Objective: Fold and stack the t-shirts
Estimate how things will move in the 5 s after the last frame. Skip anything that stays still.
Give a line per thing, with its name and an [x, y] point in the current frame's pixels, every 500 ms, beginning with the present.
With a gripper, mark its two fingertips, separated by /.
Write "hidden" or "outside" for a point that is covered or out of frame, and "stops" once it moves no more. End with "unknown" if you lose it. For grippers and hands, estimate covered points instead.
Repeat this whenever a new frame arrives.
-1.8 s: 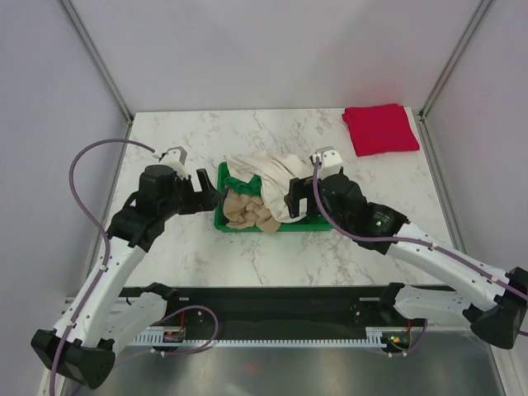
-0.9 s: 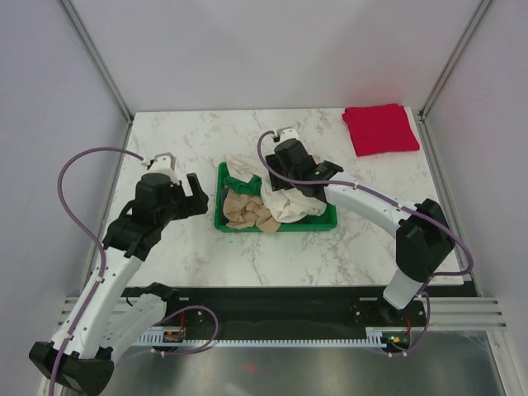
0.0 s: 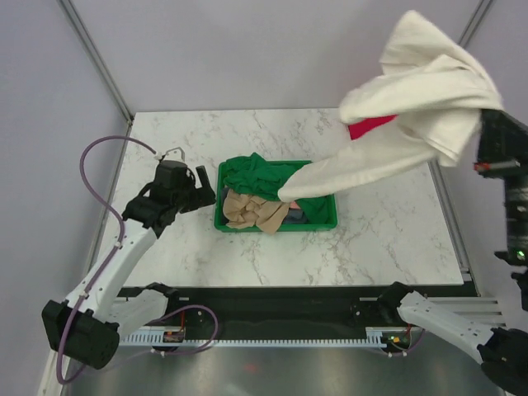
cream t-shirt: [406, 110] [386, 153] [365, 196] [356, 211] [341, 214] [275, 104] [287, 151] [302, 206] [304, 213] [303, 213] [299, 213]
green bin of clothes: [276, 196] [230, 176] [185, 155] [163, 151] [157, 149] stops
robot's left gripper: [186, 201]/[213, 194] [213, 189]/[221, 187] [162, 181]/[163, 179] [143, 188]/[143, 187] [136, 191]/[135, 165] [126, 192]/[136, 167] [135, 202]/[150, 182] [143, 209]/[159, 191] [161, 212]/[176, 196] stops
robot's right gripper: [475, 99]/[475, 99] [402, 142]/[402, 142] [394, 151]/[394, 151] [371, 161]/[371, 161] [336, 167]/[336, 167] [319, 77]/[319, 77] [356, 179]/[387, 184] [298, 211]/[323, 210] [282, 245]/[301, 241] [294, 227]/[294, 227] [334, 209]/[357, 211]

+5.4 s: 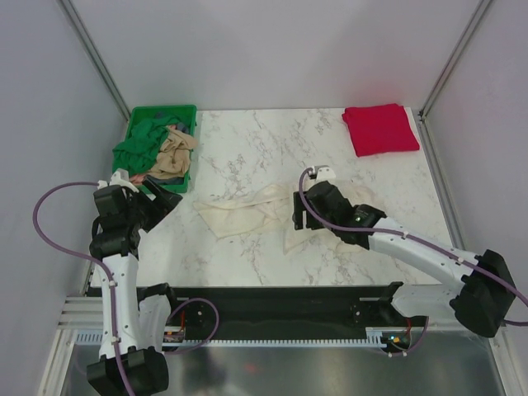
cream t-shirt: [300, 212] [300, 210] [300, 210] [300, 210] [307, 211] [311, 214] [312, 216] [312, 216] [312, 215] [313, 203] [310, 198]
robot's left gripper: [164, 212]/[180, 197] [164, 212]/[180, 197] [165, 212]/[181, 197] [169, 212]/[184, 199] [201, 230]/[220, 222] [197, 235]/[217, 225] [202, 243]/[217, 235] [213, 253]/[226, 247] [221, 246]/[221, 246] [207, 188]/[207, 188] [141, 146]/[141, 146]
robot's right gripper: [294, 218]/[317, 214] [283, 251]/[304, 244] [280, 250]/[295, 244] [302, 229]/[302, 229] [353, 170]/[353, 170] [387, 174]/[387, 174] [376, 182]/[376, 182] [369, 182]/[369, 182] [369, 184]/[369, 184] [388, 162]/[388, 162] [507, 162]/[507, 162]

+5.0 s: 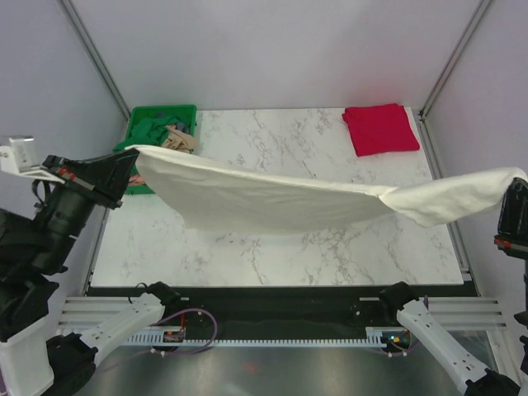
cream t-shirt: [310, 198] [308, 214] [291, 201] [279, 188] [279, 188] [281, 190] [283, 191] [283, 191] [283, 191] [283, 191] [281, 188]
robot's left gripper: [137, 146]/[137, 146] [123, 104]/[123, 104] [180, 167]/[198, 162] [193, 174]/[212, 169] [202, 218]/[218, 212] [212, 232]/[226, 227] [173, 252]/[183, 239] [184, 243]/[186, 239] [184, 231]/[184, 231] stops
robot's right gripper: [514, 166]/[514, 166] outside [338, 140]/[364, 138] [327, 142]/[354, 144] [328, 188]/[350, 196] [345, 193]/[365, 205] [336, 182]/[358, 189] [337, 193]/[359, 201] [322, 234]/[348, 241] [327, 275]/[347, 277] [337, 270]/[337, 270]

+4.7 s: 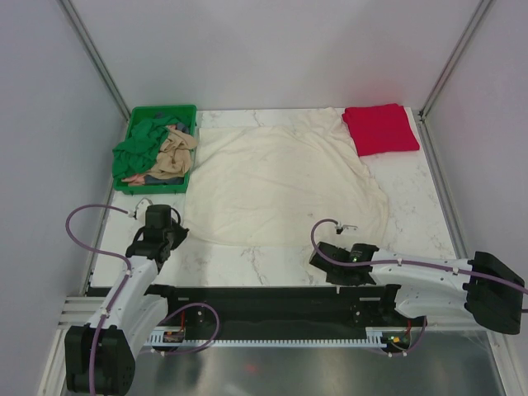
cream t-shirt: [283, 191] [280, 186] [277, 181] [277, 175] [279, 170] [279, 168] [279, 168] [279, 168] [279, 168] [279, 168] [286, 176]
robot's left gripper: [183, 230]/[183, 230] [185, 228]/[185, 228] [184, 220]/[184, 220] [182, 199]/[182, 199] [183, 192]/[183, 192] [185, 188]/[185, 188] [174, 197]/[189, 186] [182, 228]/[194, 216] [183, 225]/[194, 213] [188, 208]/[188, 208] [176, 201]/[176, 201]
robot's right gripper: [332, 277]/[339, 278] [340, 255]/[340, 255] [353, 232]/[353, 232] [341, 189]/[341, 189] [345, 173]/[345, 173] [342, 156]/[351, 155] [354, 173]/[380, 181] [354, 210]/[373, 224] [362, 201]/[373, 211] [369, 208]/[369, 208] [397, 194]/[397, 194]

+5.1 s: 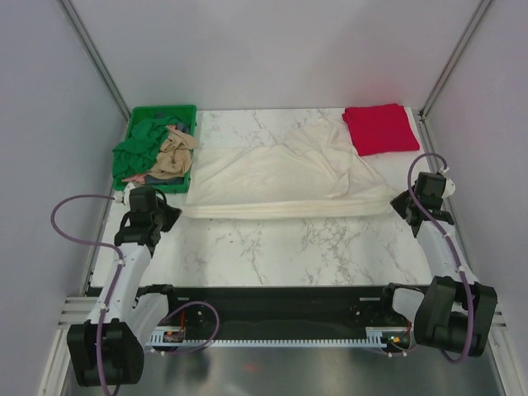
cream t-shirt: [288, 178] [289, 195] [289, 196] stops
robot's left gripper: [178, 210]/[178, 210] [184, 244]/[190, 234] [169, 203]/[183, 192] [170, 211]/[185, 200] stops
robot's right gripper: [395, 203]/[395, 203] [399, 223]/[411, 245] [364, 187]/[382, 201] [323, 210]/[345, 218] [320, 201]/[341, 208] [294, 153]/[314, 158] [318, 100]/[339, 107] [317, 124]/[337, 127] [322, 126]/[332, 127] [322, 127]/[322, 127] [334, 138]/[334, 138]

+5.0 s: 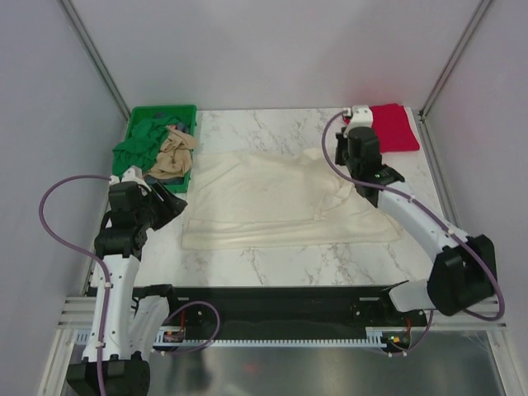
cream t-shirt: [289, 200] [294, 214] stops
robot's left gripper: [172, 212]/[185, 202] [183, 208]/[195, 199] [207, 181]/[216, 177] [212, 174]/[219, 170] [214, 175]/[221, 172] [217, 171]/[217, 171] [212, 169]/[216, 167] [211, 176]/[218, 172] [214, 176]/[219, 173] [217, 167]/[217, 167] [213, 156]/[213, 156]
robot's right gripper: [340, 144]/[340, 144] [391, 194]/[391, 194] [384, 200]/[384, 200] [376, 200]/[376, 200] [372, 201]/[372, 201] [370, 202]/[370, 202] [369, 202]/[369, 202] [369, 203]/[369, 203] [368, 203]/[368, 203] [367, 203]/[367, 203] [366, 180]/[366, 180]

